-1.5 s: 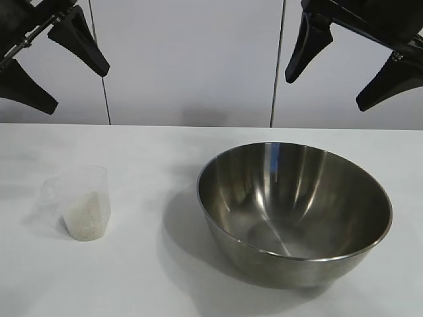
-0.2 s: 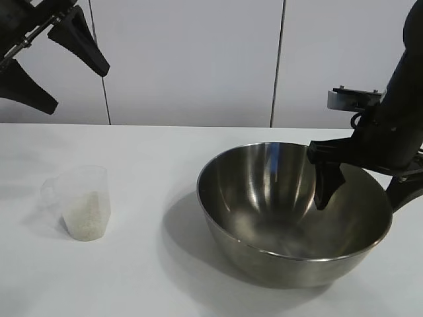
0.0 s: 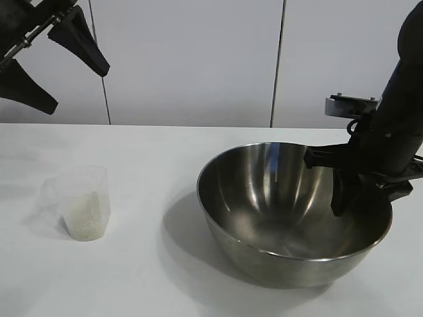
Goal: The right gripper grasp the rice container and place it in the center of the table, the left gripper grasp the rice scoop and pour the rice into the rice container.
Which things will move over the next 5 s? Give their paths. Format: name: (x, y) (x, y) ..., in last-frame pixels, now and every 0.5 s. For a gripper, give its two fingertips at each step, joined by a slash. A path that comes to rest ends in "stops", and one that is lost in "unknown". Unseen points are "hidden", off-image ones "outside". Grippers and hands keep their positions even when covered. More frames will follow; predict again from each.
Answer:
stainless steel bowl: (294, 213) (276, 196) (257, 178) (208, 187) (206, 203) stops
right gripper: (338, 213)/(360, 206) (329, 201)/(347, 197) (321, 188)/(334, 187) (275, 192)/(289, 190) (268, 203)/(282, 199) (242, 150)/(302, 155) (373, 93)/(414, 96) outside outside outside outside

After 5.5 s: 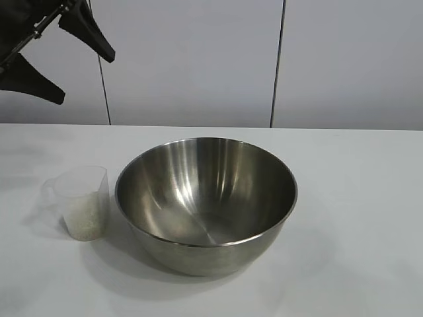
clear plastic rice scoop: (81, 202) (81, 202) (81, 202) (81, 202) (81, 202) (81, 202) (81, 202) (76, 194) (74, 168) (91, 96) (166, 91)
left gripper: (112, 58)/(62, 100) outside (15, 29)/(15, 46) outside (33, 225)/(15, 264) (42, 214)/(31, 242) (57, 209)/(15, 193) (56, 186)/(33, 177) (56, 146)/(48, 143) (77, 66)/(68, 63) (173, 53)/(165, 51)

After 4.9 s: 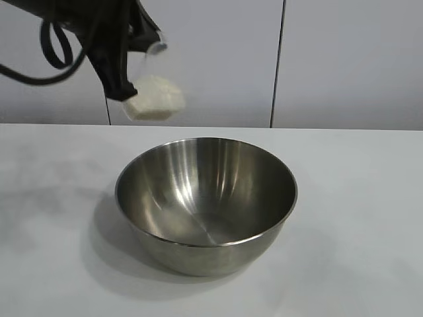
clear plastic rice scoop: (157, 81) (209, 143) (225, 132) (224, 128) (224, 124) (228, 113) (245, 68) hidden (67, 63) (66, 153) (57, 195)
left gripper: (163, 43)/(155, 42) (222, 108)/(216, 103) (250, 102)/(246, 94) (253, 99)/(250, 91) (257, 97)/(255, 88) (255, 88)/(252, 79) (240, 51)/(233, 47) outside (32, 42)/(20, 40) (40, 136)/(29, 133) (36, 180)/(25, 177)

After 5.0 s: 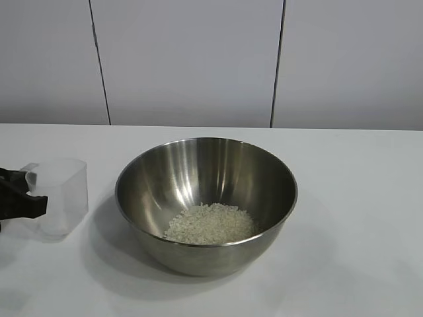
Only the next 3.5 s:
clear plastic rice scoop: (57, 195) (63, 202) stops
left gripper: (36, 180)/(25, 177) (42, 183)/(31, 180) (21, 223)/(15, 244) (19, 156)/(6, 151) outside outside outside outside

